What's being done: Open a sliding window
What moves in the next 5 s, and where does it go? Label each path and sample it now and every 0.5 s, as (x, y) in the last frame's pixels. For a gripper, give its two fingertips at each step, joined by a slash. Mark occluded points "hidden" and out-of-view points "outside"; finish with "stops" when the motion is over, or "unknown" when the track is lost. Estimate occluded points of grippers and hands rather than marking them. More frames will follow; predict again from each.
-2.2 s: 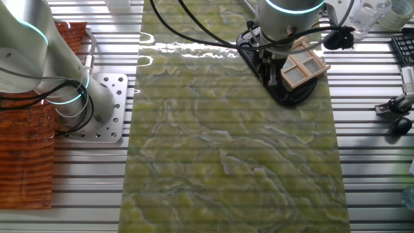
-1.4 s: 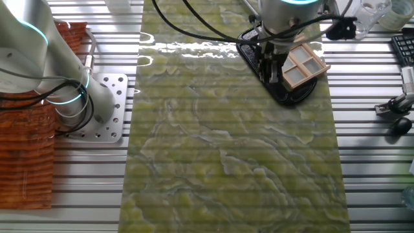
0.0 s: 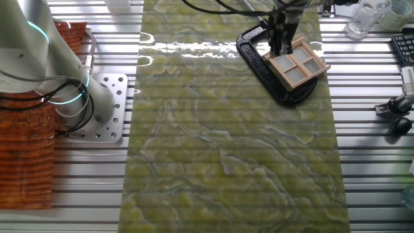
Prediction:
gripper: (275, 56)/(287, 54) (283, 56)/(296, 53) (287, 53)/(300, 50) (288, 53)/(301, 50) (289, 53)/(302, 50) (287, 58)/(301, 55) (287, 60)/(301, 56) (288, 61)/(302, 57) (289, 62)/(303, 58) stops

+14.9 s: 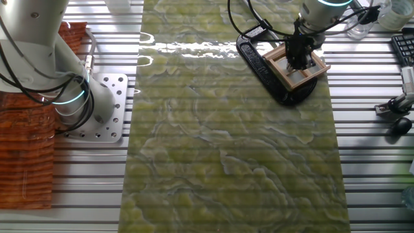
wood-framed sliding window pane: (285, 65) (287, 67) (288, 69) (289, 70) (291, 71) stops
gripper: (294, 70)/(309, 66) (296, 72)/(311, 68) (297, 73)/(312, 69) (298, 75)/(313, 72) (300, 78)/(315, 74) (301, 81)/(316, 77) (301, 77)/(316, 73) (301, 70)/(316, 67) (300, 63)/(316, 60) stops

